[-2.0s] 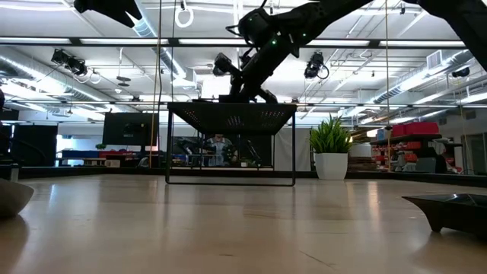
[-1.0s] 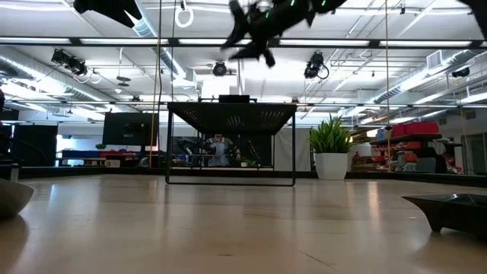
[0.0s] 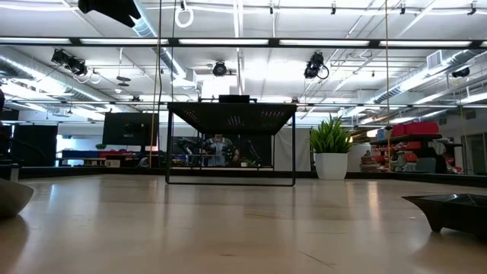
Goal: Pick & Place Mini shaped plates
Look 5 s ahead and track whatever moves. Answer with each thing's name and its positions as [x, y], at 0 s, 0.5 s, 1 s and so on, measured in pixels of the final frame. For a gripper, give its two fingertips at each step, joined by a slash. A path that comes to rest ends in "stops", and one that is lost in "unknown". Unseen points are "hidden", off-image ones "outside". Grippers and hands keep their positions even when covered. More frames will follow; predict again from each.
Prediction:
black rectangular mini plate: [460, 212] [460, 212] [460, 212] [459, 212] [373, 81] [272, 41] [231, 60] [231, 86] [230, 94] [230, 97] [230, 98]
robot's right gripper: outside outside outside outside outside outside [232, 63]/[232, 63] [233, 89]/[233, 89] [231, 90]/[232, 90] [232, 69]/[235, 69] outside/[270, 5]

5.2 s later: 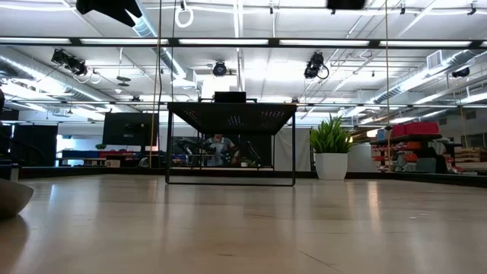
robot's left gripper: [135, 26]/[140, 17] [135, 26]/[141, 17] [143, 31]/[150, 25] [151, 44]/[158, 38] [153, 40]/[159, 33] [157, 37]/[163, 30] [157, 37]/[163, 30] [157, 37]/[163, 29] stops
robot's right gripper: outside/[337, 5] outside/[482, 117] outside outside outside [262, 67]/[262, 67] [260, 104]/[260, 104] [258, 104]/[264, 108] [252, 101]/[255, 104] [255, 104]/[256, 105] [257, 110]/[258, 110]

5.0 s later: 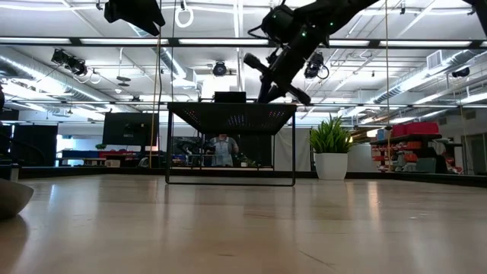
robot's left gripper: [158, 35]/[163, 26] [159, 35]/[164, 26] [159, 35]/[164, 26] [159, 35]/[164, 26] [160, 35]/[165, 26] [160, 35]/[165, 26] [159, 35]/[164, 26] [143, 18]/outside [73, 50]/[27, 8] [37, 202]/outside [24, 213]/outside
robot's right gripper: [257, 110]/[258, 110] [252, 97]/[253, 97] [248, 102]/[248, 102] [279, 107]/[279, 107] [275, 110]/[275, 110] [269, 106]/[269, 106] [265, 65]/[265, 65] [294, 33]/[294, 33] [407, 44]/[407, 45] [469, 48]/[468, 50] outside

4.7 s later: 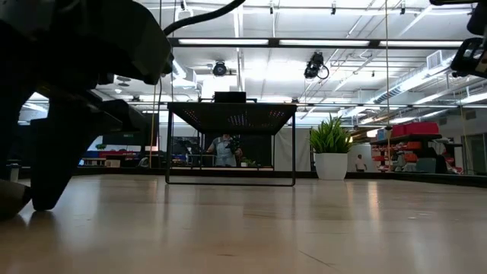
gray rounded mini plate: [4, 198] [63, 159] [207, 75] [276, 49] [253, 93] hidden hidden hidden hidden hidden hidden
robot's left gripper: [40, 213]/outside outside [232, 82]/[232, 82] [267, 51]/[267, 51] [250, 95]/[250, 95] [253, 113]/[253, 112] [254, 109]/[254, 108] [252, 111]/[258, 107] [251, 104]/[261, 97] [204, 54]/[211, 49] [159, 52]/[162, 51]
robot's right gripper: outside outside [432, 27]/[432, 29] [399, 28]/[398, 30] [398, 27]/[398, 29] [399, 27]/[398, 29] [399, 28]/[398, 30] [399, 28]/[398, 30] [396, 23]/[395, 25] [315, 30]/[315, 30] [272, 90]/[272, 90]

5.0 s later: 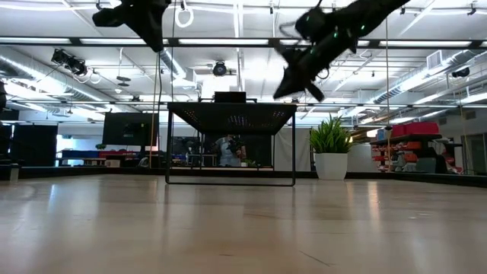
robot's left gripper: [159, 52]/[162, 51] [158, 52]/[161, 51] [158, 52]/[161, 51] [161, 48]/[164, 47] [183, 38]/[186, 36] [184, 38]/[187, 35] [184, 38]/[187, 35] [184, 37]/[187, 35] [184, 38]/[187, 35] [184, 38]/[187, 35] [194, 32]/[196, 30]
robot's right gripper: [272, 90]/[272, 90] [273, 114]/[273, 114] [270, 112]/[270, 112] [281, 83]/[281, 83] outside outside [387, 46]/[386, 46] [387, 56]/[387, 56] [391, 61]/[390, 62] stops

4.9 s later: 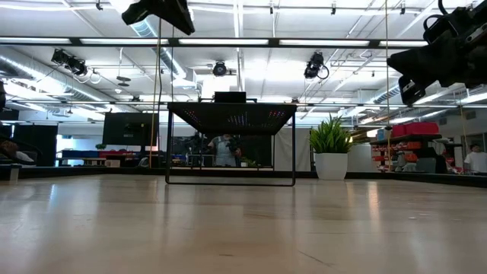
robot's left gripper: [189, 35]/[192, 33] [191, 36]/[192, 35] [160, 44]/[160, 44] [139, 36]/[139, 36] [127, 71]/[126, 71] [123, 89]/[122, 88] [119, 67]/[118, 66] [119, 68]/[118, 67] [120, 60]/[119, 59] stops

